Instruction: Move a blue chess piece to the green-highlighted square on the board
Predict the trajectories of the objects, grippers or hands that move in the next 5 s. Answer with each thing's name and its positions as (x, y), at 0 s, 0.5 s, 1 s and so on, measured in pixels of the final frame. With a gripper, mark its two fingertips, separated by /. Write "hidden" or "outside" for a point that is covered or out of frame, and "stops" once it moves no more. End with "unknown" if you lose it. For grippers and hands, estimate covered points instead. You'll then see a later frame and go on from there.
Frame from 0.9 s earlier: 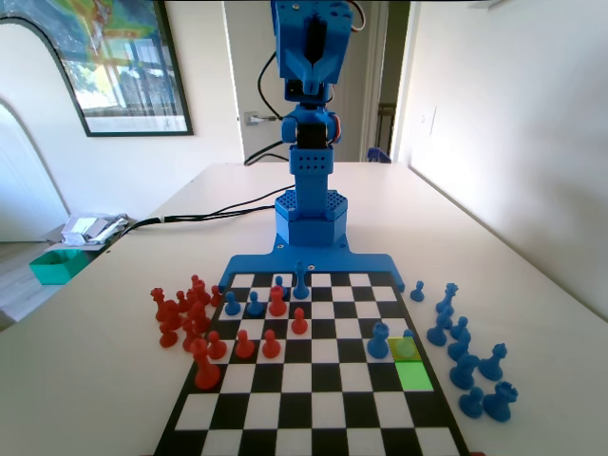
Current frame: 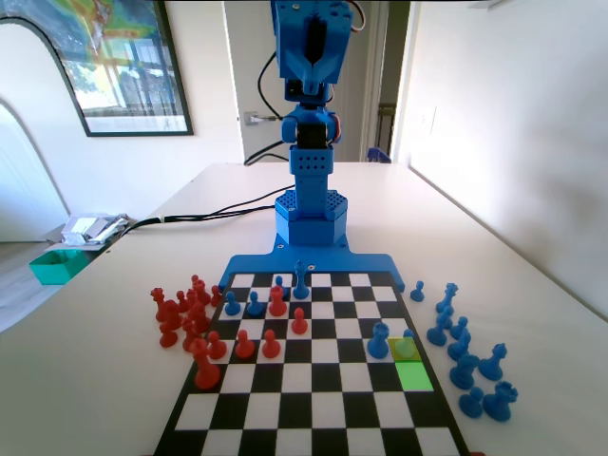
gripper: (302, 117)/(302, 117) (302, 117)/(308, 118) (310, 105)/(310, 105) (329, 153)/(329, 153) (377, 251)/(377, 251) (402, 314)/(402, 314) (407, 322)/(408, 322) (403, 341)/(418, 349) (404, 346)/(419, 353) (400, 346)/(413, 354) (394, 348)/(406, 355)

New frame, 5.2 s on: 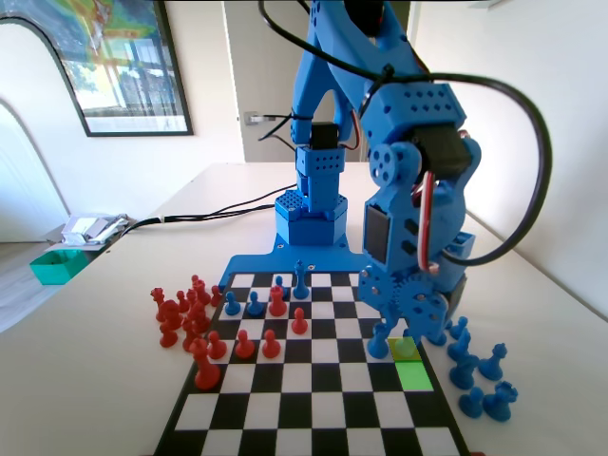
blue chess pawn: (406, 345) (406, 345) (408, 346) (410, 350) (413, 367) (415, 371) stops
gripper: (392, 353)/(405, 361) (396, 358)/(408, 366) (391, 357)/(393, 359) (407, 367)/(409, 369) (404, 384)/(406, 386) (407, 386)/(419, 395) (408, 383)/(422, 392) (419, 366)/(420, 367) (381, 254)/(381, 254) (307, 160)/(307, 160) (292, 122)/(292, 122)

